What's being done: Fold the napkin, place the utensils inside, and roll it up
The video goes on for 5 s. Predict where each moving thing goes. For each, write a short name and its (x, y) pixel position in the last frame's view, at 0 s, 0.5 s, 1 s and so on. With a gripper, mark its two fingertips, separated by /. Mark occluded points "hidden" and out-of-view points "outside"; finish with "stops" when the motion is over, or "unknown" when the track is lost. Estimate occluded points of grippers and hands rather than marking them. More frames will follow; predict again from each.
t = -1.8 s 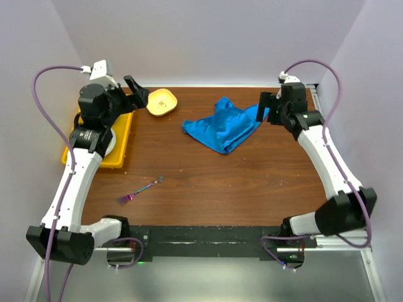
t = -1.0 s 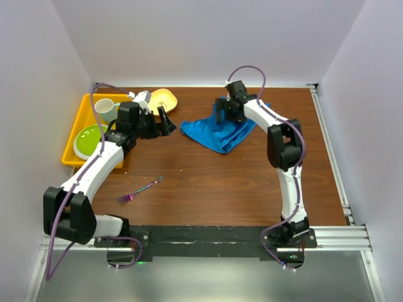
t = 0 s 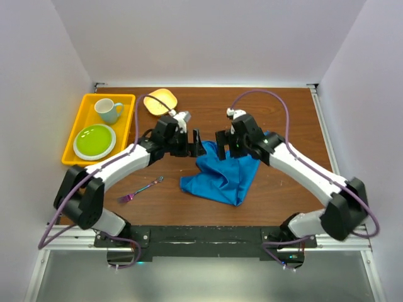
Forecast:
blue cloth napkin: (225, 172) (225, 172) (225, 172) (223, 122) (219, 110) (219, 136) (220, 140) (220, 140) (220, 142) (221, 147) (222, 152)
robot's left gripper: (188, 151)/(205, 152) (201, 145)/(218, 148) (207, 144)/(212, 145) (215, 103)/(215, 103) (193, 79)/(193, 79) (162, 157)/(178, 159) (177, 147)/(196, 150) (171, 149)/(189, 153) (177, 147)/(177, 147) (170, 178)/(171, 178) (175, 158)/(189, 158)
robot's right gripper: (219, 154)/(240, 149) (235, 138)/(254, 138) (239, 146)/(247, 146) (242, 107)/(242, 107) (263, 104)/(268, 105) (254, 158)/(274, 164) (234, 152)/(250, 154) (236, 158)/(241, 159) (246, 156)/(246, 156) (273, 154)/(273, 154) (249, 124)/(266, 126)

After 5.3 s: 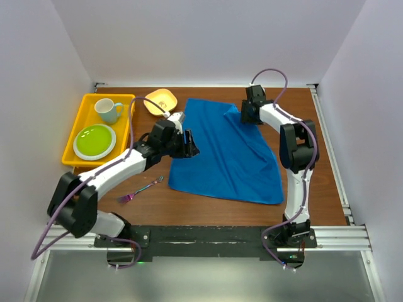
blue cloth napkin: (223, 155) (224, 153) (230, 147) (230, 147) (232, 148) (235, 149) stops
robot's left gripper: (187, 151)/(198, 151) (192, 154)/(202, 154) (191, 158)/(202, 158) (192, 166)/(201, 166) (192, 173)/(201, 173) (192, 177)/(201, 178) (199, 161)/(204, 161) (196, 150)/(201, 150) (192, 149)/(199, 149) (192, 170)/(197, 171) (188, 181)/(192, 182)
robot's right gripper: (245, 122)/(255, 123) (248, 115)/(254, 115) (264, 107)/(278, 110) (256, 129)/(265, 130) (264, 148)/(273, 150) (268, 149)/(282, 153) (273, 149)/(279, 151) (281, 167)/(283, 168) (279, 160)/(288, 164) (277, 113)/(281, 115) (274, 113)/(277, 114)

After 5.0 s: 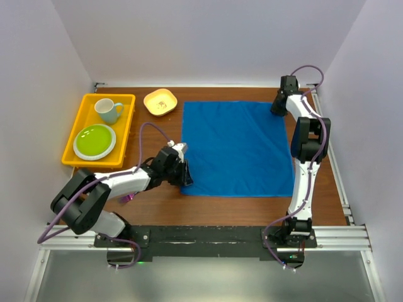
blue cloth napkin: (237, 150) (238, 150) (238, 150) (238, 150) (238, 150) (238, 150) (244, 142) (254, 136) (257, 134) stops
robot's left gripper: (188, 181)/(192, 182) (185, 182)/(191, 183) (167, 145)/(180, 145) (127, 151)/(142, 146) (124, 155)/(139, 149) (127, 154)/(143, 148) (141, 152)/(158, 148) (155, 149)/(172, 147) (156, 147)/(174, 144) (157, 148)/(176, 145) (159, 148)/(177, 146)
robot's right gripper: (274, 113)/(277, 114) (275, 111)/(281, 114) (228, 132)/(247, 131) (182, 202)/(195, 188) (176, 199)/(184, 189) (183, 191)/(183, 191) (210, 149)/(210, 149) (249, 117)/(249, 117) (266, 106)/(266, 106) (277, 103)/(277, 103) (277, 106)/(277, 106)

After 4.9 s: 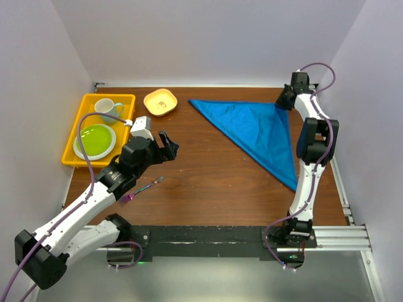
robot's left gripper: (159, 148)/(177, 145) (160, 148)/(178, 145) (161, 148)/(179, 146) (161, 148)/(179, 146) (164, 148)/(182, 146) (206, 121)/(210, 120) (224, 113)/(227, 113) (222, 101)/(224, 100) (214, 101)/(215, 100) (209, 101)/(209, 101) (202, 102)/(202, 102)
robot's right gripper: (277, 106)/(277, 106) (279, 102)/(279, 102) (281, 104)/(281, 104) (284, 107)/(284, 107) (282, 99)/(295, 105) (275, 130)/(285, 134) (289, 158)/(293, 160) (287, 174)/(288, 175) (288, 183)/(290, 185) (294, 182)/(299, 187) (294, 188)/(298, 193)

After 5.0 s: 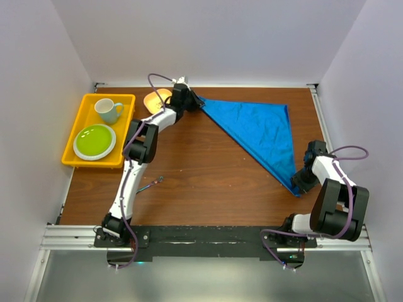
robot's left gripper: (203, 103)/(203, 103) (201, 99)/(201, 99) (194, 99)/(194, 98) (193, 96)/(198, 93) (229, 103)/(232, 102) (232, 129)/(233, 129) (228, 129)/(234, 128) (196, 120)/(211, 120) (129, 178)/(149, 175) (128, 187)/(146, 173) (135, 201)/(142, 185)
robot's right gripper: (294, 188)/(298, 193) (294, 187)/(298, 191) (293, 188)/(297, 193) (298, 160)/(308, 170) (282, 122)/(295, 130) (280, 109)/(286, 112) (280, 105)/(292, 111) (248, 103)/(268, 109) (220, 146)/(241, 150) (214, 156)/(236, 158) (214, 162)/(236, 161)

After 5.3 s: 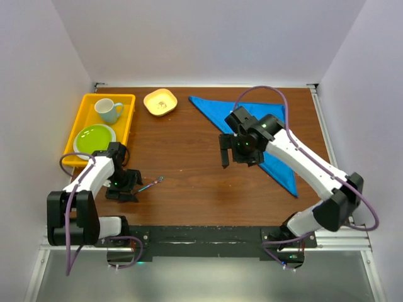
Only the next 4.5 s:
iridescent metal fork: (140, 190) (141, 192) (149, 195) (180, 181) (219, 145) (230, 140) (236, 138) stops
robot's left gripper: (137, 201)/(141, 186) (139, 198)/(140, 190) (139, 194)/(139, 194) (173, 184)/(173, 184) (221, 142)/(221, 142) (229, 139)/(229, 139) (236, 138)/(236, 138) (235, 136)/(235, 136) (235, 137)/(235, 137) (233, 140)/(241, 131)
robot's right gripper: (224, 166)/(248, 165) (231, 170)/(254, 168) (234, 169)/(257, 167) (249, 157)/(274, 158) (266, 148)/(290, 154) stops

